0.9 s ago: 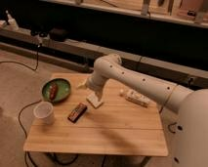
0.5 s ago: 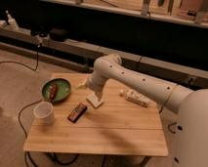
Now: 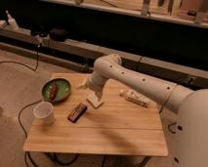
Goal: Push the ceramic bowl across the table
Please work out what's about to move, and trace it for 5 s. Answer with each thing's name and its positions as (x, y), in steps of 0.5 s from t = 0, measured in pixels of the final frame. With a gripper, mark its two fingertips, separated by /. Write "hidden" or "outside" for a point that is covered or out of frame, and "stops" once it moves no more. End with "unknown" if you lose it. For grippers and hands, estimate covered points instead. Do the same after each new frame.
robot's right gripper: (98, 101)/(79, 91) (98, 101)/(79, 91) (98, 101)/(79, 91) (98, 96)/(84, 90) (91, 85)/(88, 84) (80, 83)/(79, 83) (80, 83)/(79, 83) (73, 84)/(72, 84) (66, 84)/(65, 84) (64, 86)/(63, 86) (65, 90)/(64, 90)

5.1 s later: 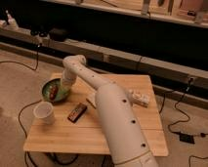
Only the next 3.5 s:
green ceramic bowl: (56, 91) (60, 91) (67, 90) (74, 91) (82, 91) (90, 92) (98, 96) (107, 104)
brown sausage: (54, 92) (57, 92) (64, 92) (71, 93) (79, 93) (87, 93) (94, 97) (104, 104)
white rectangular sponge: (95, 100) (95, 100) (95, 100) (95, 100) (100, 103) (107, 106) (114, 112) (124, 121)
robot's right gripper: (66, 91)/(65, 91) (70, 91)/(69, 91) (76, 91)/(75, 91) (84, 91)/(83, 91) (93, 94)/(92, 93) (99, 97)/(98, 96) (106, 102)/(105, 102) (115, 112)/(114, 111)

